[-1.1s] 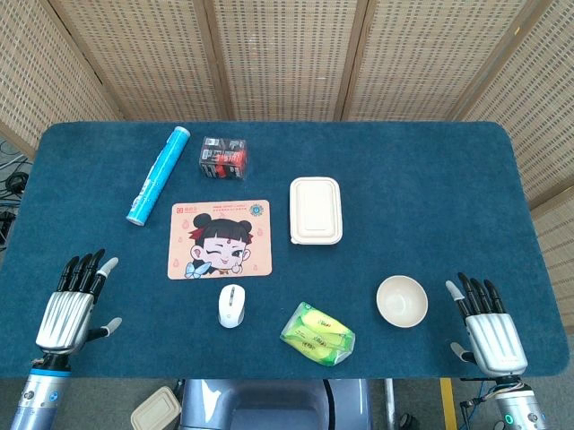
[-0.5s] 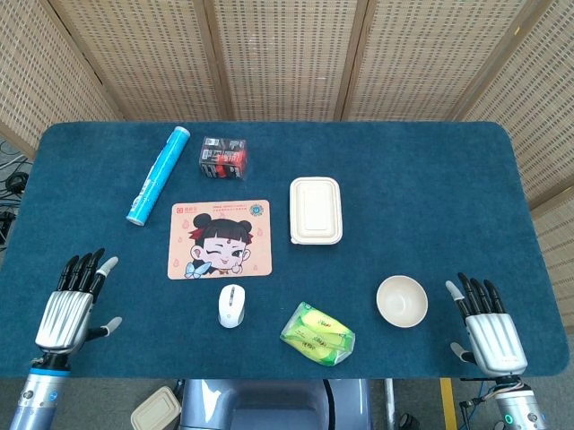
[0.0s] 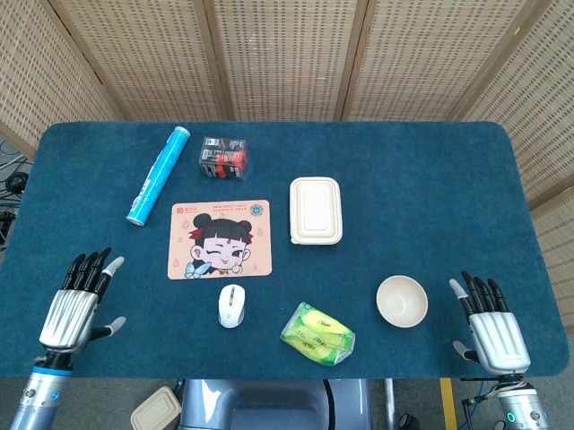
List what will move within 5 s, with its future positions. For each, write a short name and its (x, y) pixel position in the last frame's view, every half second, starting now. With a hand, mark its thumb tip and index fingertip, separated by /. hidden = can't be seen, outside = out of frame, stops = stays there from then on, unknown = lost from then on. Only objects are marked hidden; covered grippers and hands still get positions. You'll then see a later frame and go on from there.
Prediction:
white computer mouse: (231, 305) (231, 305) (231, 305) (231, 305) (231, 305) (231, 305) (231, 305) (231, 305) (230, 307) (227, 303) (221, 288)
left robot hand: (124, 319)/(122, 259) (146, 310)/(169, 260) (170, 307)/(208, 268) (186, 310)/(228, 276) (198, 312)/(239, 281) (208, 311)/(249, 284) (214, 314)/(252, 290) (216, 317)/(253, 294) (216, 319)/(250, 297) (215, 316)/(246, 295) (210, 303)/(240, 283)
right robot hand: (455, 343)/(451, 280) (457, 342)/(453, 280) (458, 341)/(454, 279) (461, 340)/(458, 278) (462, 338)/(460, 276) stops

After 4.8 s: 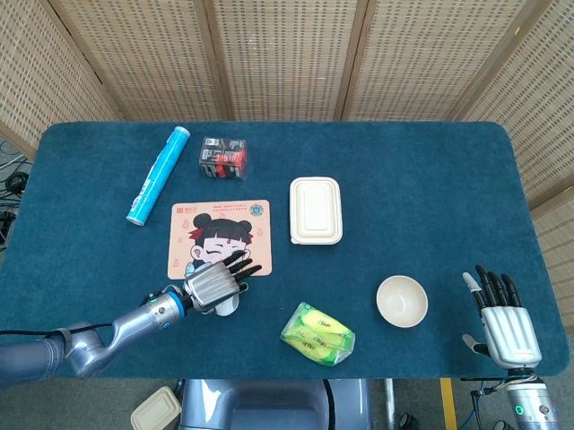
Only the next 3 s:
white computer mouse: (225, 295) (215, 277) (207, 252) (198, 234) (192, 223) (203, 227) (209, 231)
left robot hand: (213, 309)/(244, 289) (204, 295)/(234, 272) (195, 271)/(224, 248) (188, 254)/(215, 229) (183, 242)/(209, 217) (192, 243)/(218, 215) (198, 248)/(234, 211)

